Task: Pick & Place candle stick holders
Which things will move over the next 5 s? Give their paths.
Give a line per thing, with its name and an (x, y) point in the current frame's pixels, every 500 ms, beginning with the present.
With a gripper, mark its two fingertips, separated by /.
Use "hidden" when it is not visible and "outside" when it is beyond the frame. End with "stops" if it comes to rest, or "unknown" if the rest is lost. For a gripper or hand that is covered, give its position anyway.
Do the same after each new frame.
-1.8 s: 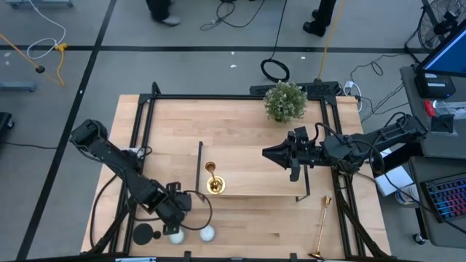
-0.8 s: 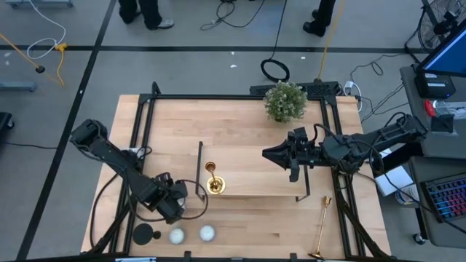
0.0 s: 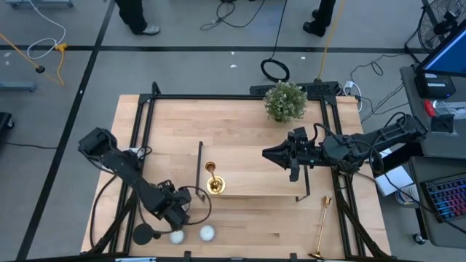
white candle in purple glass holder: (179, 205) (179, 205) (179, 205) (179, 205) (179, 205) (179, 205) (179, 206) (179, 206) (179, 204) (177, 196) (177, 170)
robot's left gripper: (172, 195)/(179, 213) (172, 196)/(179, 214) (174, 194)/(182, 212) (174, 194)/(183, 211) (172, 196)/(181, 213) (173, 200)/(181, 217) (172, 200)/(180, 217) (173, 201)/(181, 218) (175, 203)/(181, 215) (173, 197)/(180, 208) (178, 167)/(182, 174)

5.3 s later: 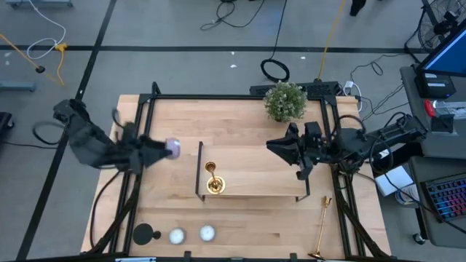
white candle in purple glass holder: (172, 148) (187, 142) (218, 140) (239, 143) (246, 143) (251, 141) (252, 139) (252, 139) stops
robot's left gripper: (173, 145)/(173, 152) (175, 123)/(169, 135) (226, 137)/(219, 144) (244, 144)/(238, 149) (238, 139)/(241, 147) (247, 133)/(255, 139) (248, 136)/(256, 143) (248, 137)/(256, 145) (246, 140)/(254, 147) (244, 140)/(252, 148) (242, 143)/(250, 151)
robot's right gripper: (267, 146)/(266, 143) (274, 141)/(273, 133) (268, 161)/(267, 140) (255, 161)/(258, 139) (254, 156)/(259, 136) (248, 150)/(257, 131) (246, 147)/(255, 130) (245, 146)/(255, 127) (243, 148)/(253, 128) (242, 148)/(252, 129) (242, 148)/(250, 131)

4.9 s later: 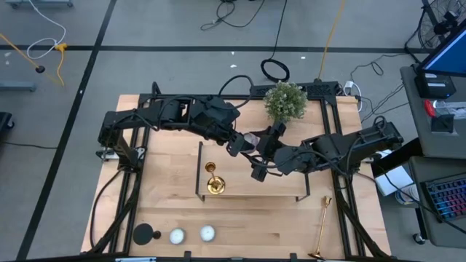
white candle in purple glass holder: (250, 143) (250, 143) (248, 146) (241, 147) (235, 145) (233, 144) (228, 147) (218, 152) stops
robot's left gripper: (244, 142)/(251, 150) (242, 142)/(251, 151) (238, 136)/(247, 147) (222, 115)/(228, 124) (207, 117)/(212, 126) (208, 121)/(215, 128) (210, 125)/(218, 131) (210, 129)/(217, 136) stops
robot's right gripper: (242, 148)/(250, 131) (242, 148)/(250, 131) (241, 154)/(249, 137) (236, 154)/(243, 138) (230, 152)/(234, 137) (230, 156)/(230, 143) (225, 155)/(225, 143) (215, 160)/(215, 147) stops

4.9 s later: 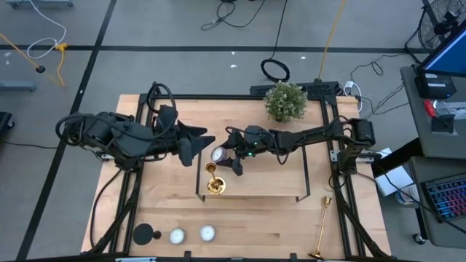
robot's left gripper: (208, 130)/(215, 138) (207, 131)/(215, 139) (207, 131)/(214, 139) (206, 133)/(213, 142) (206, 134)/(213, 144) (206, 134)/(212, 144) (206, 134)/(212, 143) (205, 134)/(212, 143) (205, 134)/(212, 143) (205, 134)/(212, 144) (197, 137)/(206, 146)
robot's right gripper: (216, 162)/(217, 149) (214, 163)/(215, 150) (214, 165)/(215, 151) (218, 157)/(219, 142) (234, 165)/(234, 162) (234, 162)/(234, 162) (230, 163)/(230, 163) (228, 162)/(228, 162) (227, 160)/(227, 160) (225, 160)/(225, 160) (230, 156)/(230, 156)

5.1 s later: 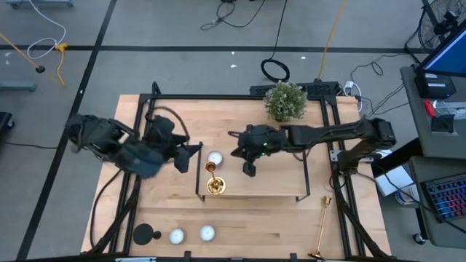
robot's left gripper: (191, 139)/(201, 147) (187, 161)/(188, 161) (183, 163)/(183, 163) (202, 169)/(202, 169) (212, 173)/(212, 173) (214, 168)/(214, 168) (214, 166)/(214, 166) (212, 166)/(212, 166) (194, 159)/(194, 159) (180, 173)/(180, 174) (171, 188)/(171, 188)
robot's right gripper: (231, 154)/(231, 154) (239, 149)/(239, 149) (240, 153)/(240, 153) (238, 154)/(238, 154) (239, 155)/(239, 155) (239, 155)/(239, 155) (239, 157)/(239, 157) (239, 157)/(239, 157) (239, 160)/(239, 159) (243, 167)/(243, 167) (252, 172)/(252, 172)

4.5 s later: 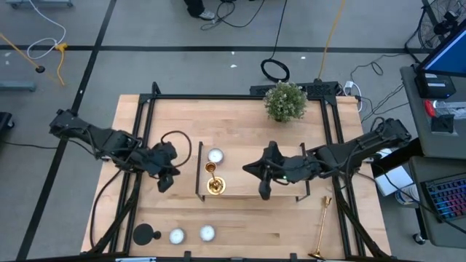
robot's left gripper: (180, 173)/(180, 174) (171, 188)/(171, 188) (165, 206)/(165, 206) (171, 213)/(171, 213) (177, 214)/(177, 214) (177, 217)/(177, 218) (189, 227)/(189, 227) (194, 231)/(194, 231) (185, 243)/(185, 243) (185, 238)/(186, 240) (181, 231)/(186, 241)
robot's right gripper: (243, 167)/(243, 167) (252, 172)/(252, 172) (257, 185)/(257, 185) (268, 195)/(268, 195) (271, 196)/(271, 196) (272, 191)/(272, 191) stops

